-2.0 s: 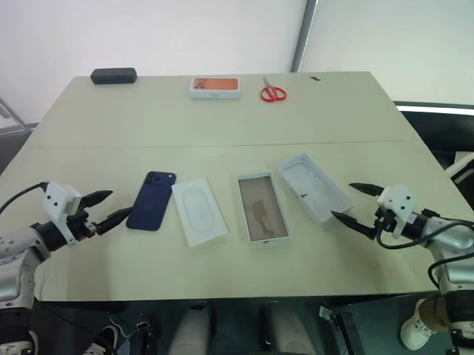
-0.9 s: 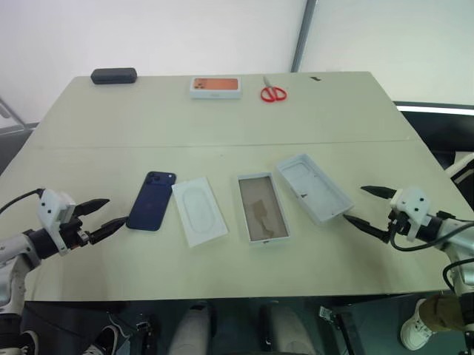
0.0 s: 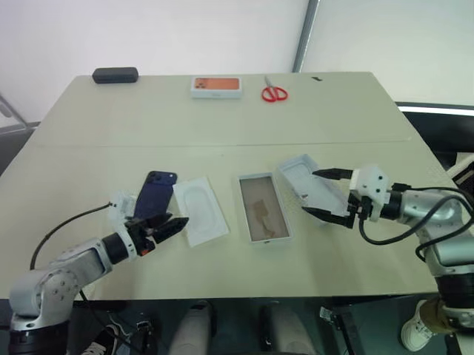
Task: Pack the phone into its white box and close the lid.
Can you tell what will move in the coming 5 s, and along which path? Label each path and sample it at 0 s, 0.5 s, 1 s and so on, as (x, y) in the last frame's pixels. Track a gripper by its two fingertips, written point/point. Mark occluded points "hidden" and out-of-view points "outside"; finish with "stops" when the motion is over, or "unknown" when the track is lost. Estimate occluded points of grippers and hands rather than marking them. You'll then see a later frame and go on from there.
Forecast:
white insert tray: (199, 212) (203, 211) (208, 208) (211, 209) (214, 210) (217, 206) (223, 197) (229, 187) (240, 193) (242, 198) (242, 200)
white box base: (263, 209) (263, 209) (263, 209) (263, 209) (263, 209) (260, 207) (252, 204) (244, 201) stops
left gripper: (173, 214)/(189, 218) (191, 220)/(207, 217) (206, 206)/(210, 204) (203, 210)/(207, 208) (201, 213)/(204, 212) (202, 210)/(204, 209) (208, 201)/(210, 199) (214, 192)/(216, 190) (225, 196)/(227, 195) (228, 198)/(236, 193) (217, 192)/(225, 190)
right gripper: (312, 173)/(301, 208) (295, 174)/(287, 210) (295, 170)/(287, 206) (285, 184)/(278, 222) (274, 198)/(270, 237) (263, 214)/(264, 251) (253, 215)/(253, 246) (242, 215)/(241, 241) (279, 196)/(275, 218) (281, 189)/(276, 211) (261, 179)/(256, 195)

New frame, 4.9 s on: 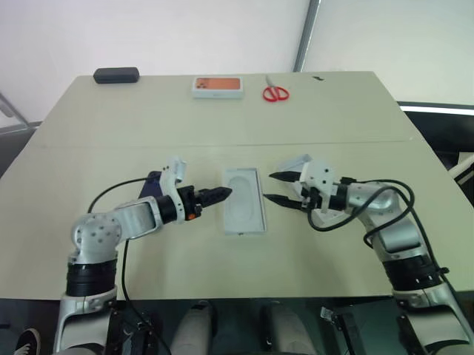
dark blue phone: (152, 201) (152, 201) (152, 201) (152, 201) (152, 201) (149, 201) (146, 202) (151, 203) (160, 204) (167, 203) (171, 201)
left gripper: (227, 194)/(233, 190) (180, 183)/(196, 191) (179, 181)/(195, 190) (179, 180)/(195, 189) (179, 180)/(195, 189) (157, 182)/(171, 187) (135, 194)/(141, 193) (137, 204)/(146, 200) (151, 207)/(161, 202) (164, 209)/(175, 204) (172, 206)/(182, 200)
right gripper: (268, 175)/(262, 195) (234, 194)/(233, 196) (230, 192)/(230, 194) (233, 188)/(233, 190) (236, 195)/(236, 197) (233, 178)/(233, 180) (198, 181)/(198, 183) (188, 195)/(188, 198) (189, 200)/(189, 203) stops

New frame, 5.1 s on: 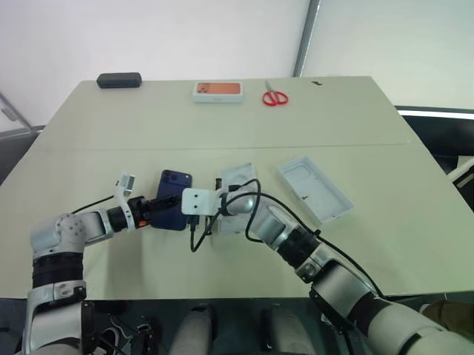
dark blue phone: (171, 200) (171, 200) (175, 196) (172, 197) (173, 185) (176, 184) (181, 185) (189, 184) (196, 183) (219, 197) (215, 195)
white insert tray: (239, 199) (238, 199) (238, 203) (239, 201) (237, 200) (238, 201) (235, 201) (229, 201) (224, 200) stops
white box base: (239, 201) (238, 201) (238, 204) (239, 203) (237, 202) (238, 202) (235, 203) (229, 202) (224, 202) stops
left gripper: (172, 205)/(181, 197) (173, 205)/(178, 201) (176, 203)/(179, 200) (173, 202)/(177, 199) (174, 191)/(177, 188) (178, 190)/(181, 187) (183, 191)/(186, 188) (191, 190)/(194, 187) (199, 189)/(202, 186) (221, 202)/(224, 199) (216, 200)/(218, 197)
right gripper: (187, 202)/(187, 205) (188, 202)/(188, 205) (190, 201)/(190, 204) (193, 174)/(187, 191) (231, 209)/(231, 236) (234, 222)/(234, 238) (228, 219)/(228, 235) (232, 205)/(229, 229) (236, 190)/(231, 222) (263, 180)/(256, 212) (261, 183)/(254, 214)

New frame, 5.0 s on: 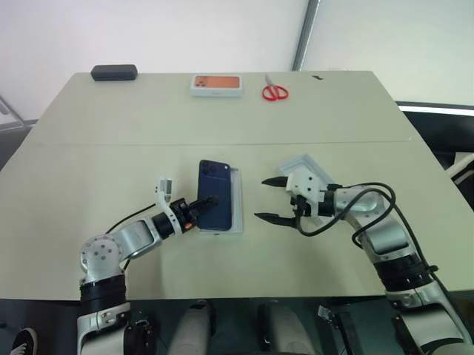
dark blue phone: (215, 195) (218, 197) (221, 199) (217, 198) (216, 199) (220, 200) (224, 201) (230, 201) (247, 200) (267, 200) (265, 200)
white box base: (221, 202) (221, 202) (221, 202) (221, 202) (222, 202) (223, 202) (224, 203) (231, 202) (248, 202) (267, 202) (266, 202)
left gripper: (216, 200)/(218, 197) (213, 204)/(219, 199) (212, 206)/(221, 198) (203, 205)/(213, 198) (198, 203)/(206, 197) (190, 197)/(196, 193) (182, 191)/(187, 189) (206, 200)/(208, 202) (226, 201)/(227, 203) (245, 199)/(246, 201) (243, 201)/(244, 203)
right gripper: (261, 183)/(254, 214) (259, 182)/(252, 214) (257, 182)/(250, 214) (254, 182)/(247, 214) (252, 182)/(245, 212) (252, 185)/(246, 206) (251, 188)/(247, 200) (251, 196)/(250, 200) (266, 197)/(266, 200) (286, 198)/(286, 200) (286, 200)/(286, 202)

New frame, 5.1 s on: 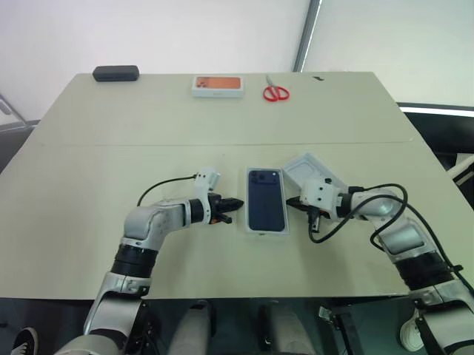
white box lid with blue phone picture: (320, 186) (321, 186) (327, 183) (327, 183) (327, 182) (326, 182) (325, 182) (324, 181) (305, 171) (260, 150) (257, 166)
left gripper: (243, 201)/(244, 203) (231, 194)/(232, 195) (218, 180)/(225, 186) (205, 176)/(218, 194) (205, 182)/(215, 207) (208, 180)/(219, 205) (213, 184)/(226, 209) (214, 183)/(227, 206) (211, 176)/(225, 199) (203, 163)/(218, 183) (196, 160)/(213, 178)
right gripper: (286, 200)/(286, 203) (288, 185)/(288, 187) (298, 174)/(291, 184) (309, 170)/(295, 194) (313, 174)/(301, 198) (309, 171)/(295, 195) (311, 175)/(298, 200) (310, 180)/(304, 193) (293, 177)/(291, 178) (253, 156)/(250, 152) (250, 168)/(246, 164)

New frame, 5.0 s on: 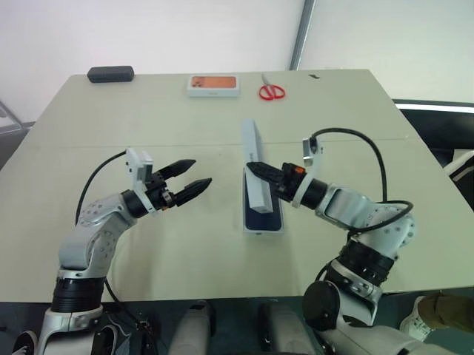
white box lid with blue phone picture: (257, 166) (247, 168) (237, 173) (228, 181) (236, 185) (246, 189) (256, 196) (259, 197) stops
left gripper: (196, 160)/(213, 178) (197, 163)/(213, 180) (197, 163)/(214, 179) (197, 162)/(213, 177) (214, 171)/(225, 181) (236, 183)/(241, 186) (242, 189)/(244, 190) (230, 189)/(232, 190) (233, 189)/(235, 191) (245, 189)/(247, 191) (240, 190)/(242, 192)
right gripper: (250, 168)/(246, 164) (241, 168)/(237, 165) (233, 171)/(229, 167) (225, 177)/(221, 172) (250, 171)/(239, 173) (280, 163)/(261, 172) (297, 159)/(277, 178) (294, 175)/(286, 185) (289, 184)/(288, 186) (285, 188)/(284, 189) (285, 188)/(284, 189)

